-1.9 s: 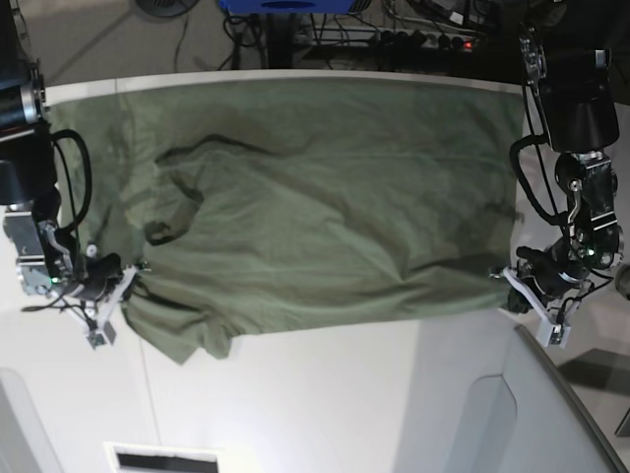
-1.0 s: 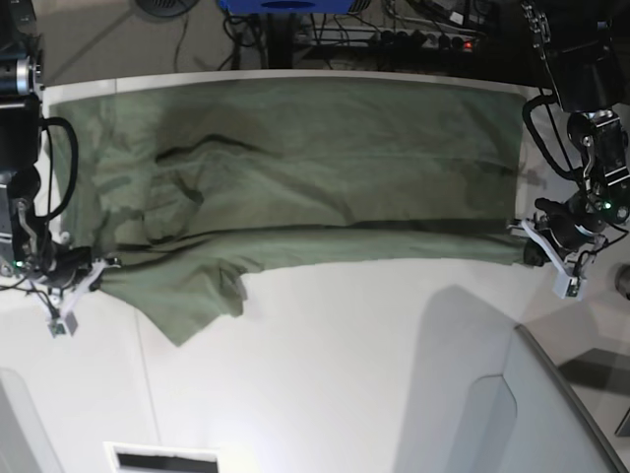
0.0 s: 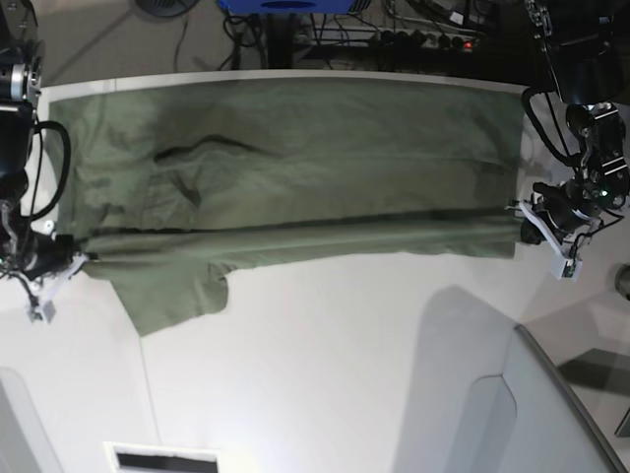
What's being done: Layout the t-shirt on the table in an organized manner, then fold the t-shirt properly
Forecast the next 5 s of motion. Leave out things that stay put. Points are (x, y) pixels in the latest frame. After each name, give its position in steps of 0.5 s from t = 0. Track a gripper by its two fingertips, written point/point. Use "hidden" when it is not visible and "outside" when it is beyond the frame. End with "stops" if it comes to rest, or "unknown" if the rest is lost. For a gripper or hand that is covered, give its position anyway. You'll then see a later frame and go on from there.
green t-shirt: (276, 181) (276, 180) (276, 179) (276, 179) (276, 179) (276, 179) (276, 179) (276, 179) (276, 179) (281, 173) (284, 169)
robot's left gripper: (529, 240)/(528, 240) (509, 230)/(508, 230) (508, 230)/(507, 230) (507, 226)/(506, 226) (508, 227)/(506, 227) (507, 229)/(506, 229) (508, 230)/(507, 229) (509, 230)/(508, 229) (508, 229)/(507, 229) (509, 228)/(507, 228) (502, 223)/(501, 223)
robot's right gripper: (82, 270)/(80, 270) (83, 255)/(81, 255) (84, 246)/(82, 246) (94, 286)/(64, 286) (122, 297)/(92, 290) (142, 289)/(114, 286) (118, 285)/(85, 277) (126, 287)/(118, 285) (130, 299)/(129, 299) (116, 253)/(115, 253) (106, 217)/(104, 217)

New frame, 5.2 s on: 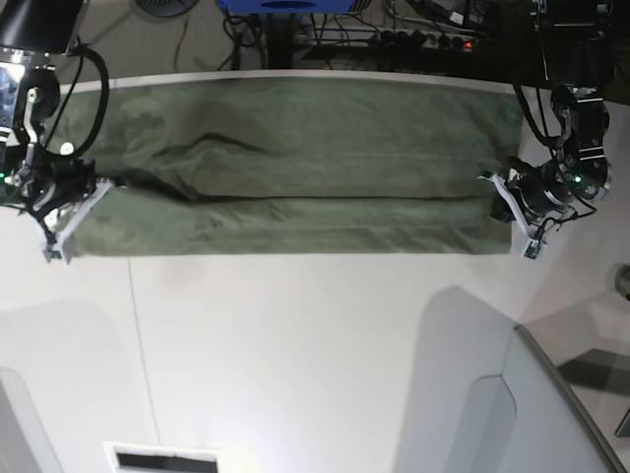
robot's left gripper: (499, 218)/(498, 217) (501, 210)/(500, 209) (499, 201)/(498, 201) (496, 197)/(494, 197) (494, 200)/(493, 199) (500, 207)/(499, 206) (564, 228)/(549, 221) (595, 179)/(595, 179) (585, 175)/(585, 175) (568, 182)/(568, 182) (540, 199)/(539, 199)
robot's right gripper: (103, 201)/(102, 201) (105, 185)/(104, 185) (109, 169)/(108, 169) (114, 169)/(113, 169) (112, 171)/(111, 171) (122, 172)/(101, 171) (113, 215)/(81, 212) (250, 223)/(248, 223) (249, 212)/(247, 212) (227, 249)/(225, 250) (231, 251)/(230, 251)

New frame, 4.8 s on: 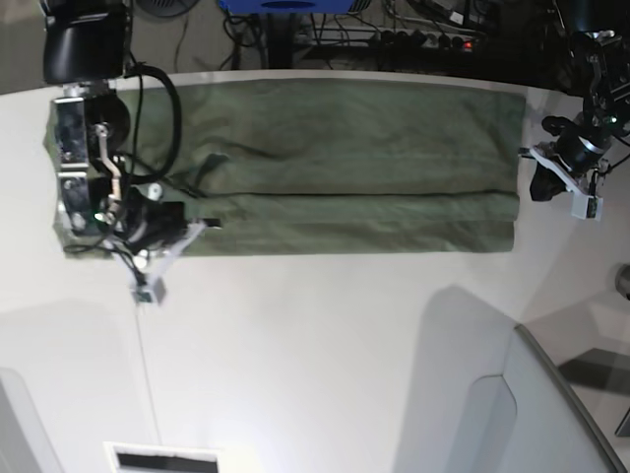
robot's left gripper: (539, 197)/(539, 197) (569, 194)/(569, 194) (570, 191)/(569, 191) (568, 190)/(568, 190) (604, 124)/(570, 139) (589, 142)/(554, 156) (544, 210)/(543, 210) (503, 226)/(503, 226) (506, 192)/(505, 192) (526, 209)/(526, 209) (534, 219)/(528, 217)
robot's right gripper: (192, 245)/(190, 245) (227, 239)/(226, 239) (230, 221)/(228, 221) (220, 221)/(218, 222) (210, 200)/(209, 201) (235, 187)/(233, 187) (292, 195)/(290, 196) (257, 199)/(255, 199) stops

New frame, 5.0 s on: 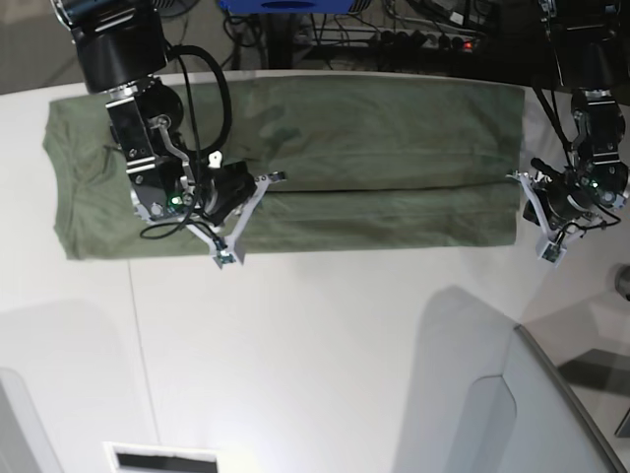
robot's left gripper: (534, 219)/(528, 217) (528, 220)/(522, 217) (511, 222)/(490, 207) (520, 224)/(499, 210) (512, 216)/(499, 207) (506, 212)/(506, 212) (507, 217)/(507, 217) (495, 181)/(495, 181) (507, 197)/(507, 197) (505, 223)/(504, 222) (499, 191)/(499, 191)

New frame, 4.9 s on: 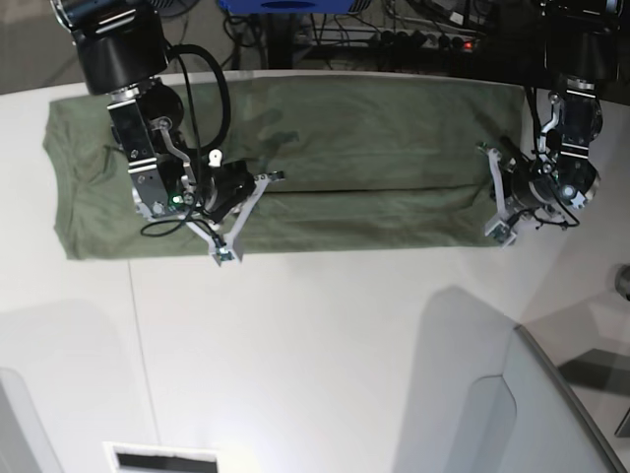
robot's left gripper: (496, 200)/(495, 199) (520, 180)/(520, 180) (493, 222)/(493, 222) (469, 215)/(468, 215) (479, 202)/(479, 202) (480, 172)/(480, 172) (501, 207)/(501, 207) (491, 227)/(491, 227) (494, 256)/(493, 255) (495, 244)/(495, 244) (474, 236)/(473, 236)
robot's right gripper: (256, 197)/(254, 197) (257, 201)/(256, 201) (284, 204)/(283, 204) (278, 208)/(276, 209) (272, 207)/(270, 208) (271, 207)/(270, 207) (272, 207)/(270, 208) (272, 207)/(270, 207) (355, 214)/(353, 215) (401, 251)/(399, 252) (379, 228)/(378, 228)

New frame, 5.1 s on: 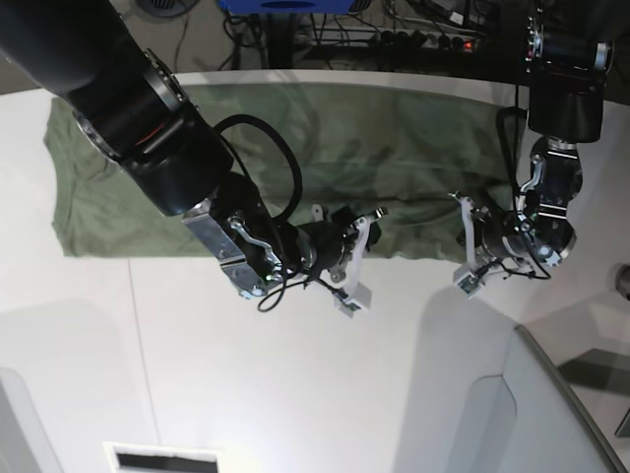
green t-shirt: (282, 173) (282, 173) (281, 175) (281, 176) (281, 176) (280, 177) (280, 177) (280, 177) (277, 178) (274, 183) (273, 191)
robot's left gripper: (463, 241)/(463, 241) (451, 232)/(450, 232) (449, 228)/(449, 227) (448, 222)/(448, 222) (475, 200)/(474, 200) (456, 249)/(456, 248) (407, 245)/(407, 244) (395, 222)/(394, 222) (391, 208)/(390, 207) (414, 215)/(414, 215) (463, 249)/(463, 249)
robot's right gripper: (378, 233)/(377, 233) (356, 226)/(355, 226) (330, 246)/(329, 246) (320, 254)/(318, 254) (320, 255)/(318, 255) (320, 255)/(318, 255) (319, 255)/(318, 256) (319, 255)/(318, 256) (313, 261)/(311, 261) (308, 264)/(307, 264) (295, 273)/(294, 273)

